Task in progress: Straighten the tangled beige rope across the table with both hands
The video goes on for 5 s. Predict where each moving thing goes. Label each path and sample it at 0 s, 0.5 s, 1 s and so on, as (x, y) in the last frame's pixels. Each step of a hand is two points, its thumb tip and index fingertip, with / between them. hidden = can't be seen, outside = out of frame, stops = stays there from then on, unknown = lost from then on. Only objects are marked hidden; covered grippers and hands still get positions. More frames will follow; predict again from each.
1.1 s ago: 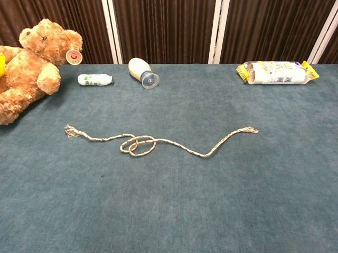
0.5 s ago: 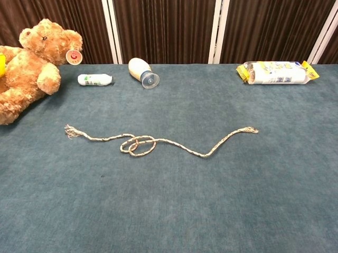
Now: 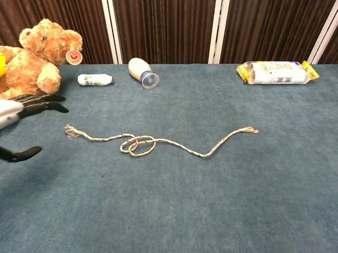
beige rope: (158, 140) (158, 140) (158, 140) (158, 140) (157, 140) (153, 141) (145, 143) (144, 143) stops
left robot hand: (41, 148)/(68, 111) (77, 142)/(92, 127) (76, 134)/(85, 129) (75, 134)/(78, 131) (70, 133)/(73, 131) (55, 130)/(58, 129) (34, 126)/(37, 125) (31, 124)/(34, 122) (31, 122)/(34, 121) (30, 121)/(33, 119) (29, 120)/(32, 118)
right robot hand: outside outside outside outside outside outside (283, 139)/(264, 114) (263, 133)/(253, 117) (257, 132)/(250, 122) (251, 132)/(248, 127) (253, 133)/(250, 129)

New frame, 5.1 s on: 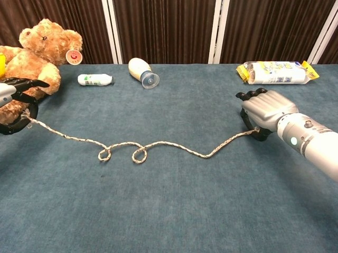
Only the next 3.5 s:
beige rope: (142, 142) (148, 139) (163, 129) (173, 119) (178, 130) (175, 142) (173, 147) (173, 147)
left robot hand: (29, 120)/(32, 118) (19, 116)/(23, 114) (5, 115)/(9, 113) (3, 124)/(6, 121) (13, 137)/(17, 134) (17, 145)/(32, 132) (7, 142)/(26, 115) outside
right robot hand: (253, 133)/(251, 130) (276, 121)/(275, 117) (315, 102)/(314, 98) outside outside outside outside outside

